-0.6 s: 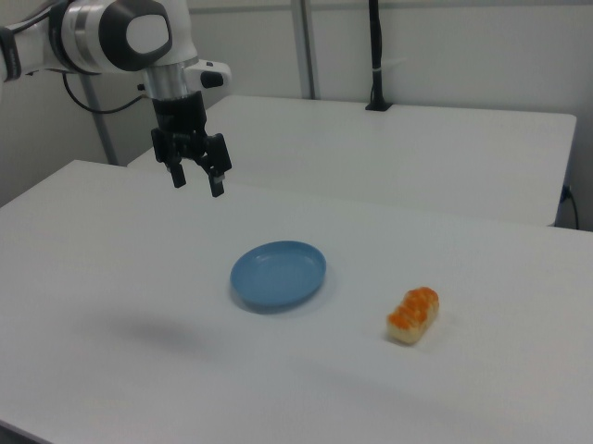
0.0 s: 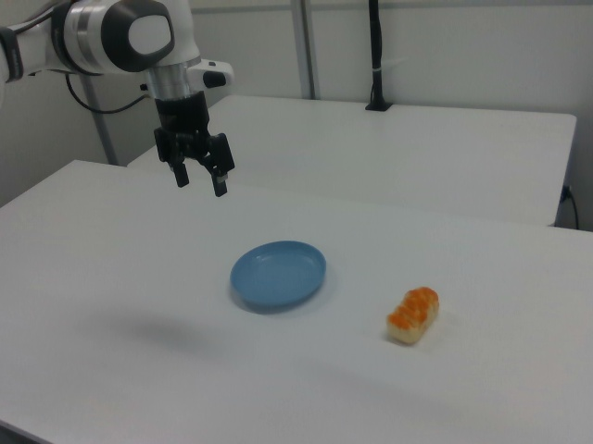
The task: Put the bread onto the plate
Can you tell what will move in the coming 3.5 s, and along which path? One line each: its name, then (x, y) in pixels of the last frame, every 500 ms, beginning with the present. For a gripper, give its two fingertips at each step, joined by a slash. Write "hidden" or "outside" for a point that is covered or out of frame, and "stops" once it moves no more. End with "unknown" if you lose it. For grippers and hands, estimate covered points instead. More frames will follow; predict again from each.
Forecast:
golden bread roll: (413, 315) (413, 315) (413, 315) (412, 315) (399, 308) (349, 287) (298, 265) (261, 249)
gripper: (221, 195)/(186, 186) (254, 207)/(218, 199) (396, 276)/(355, 264) (445, 324)/(407, 308) (428, 320)/(410, 312) (404, 298)/(393, 293) (282, 240)/(271, 235) (280, 256)/(263, 249)

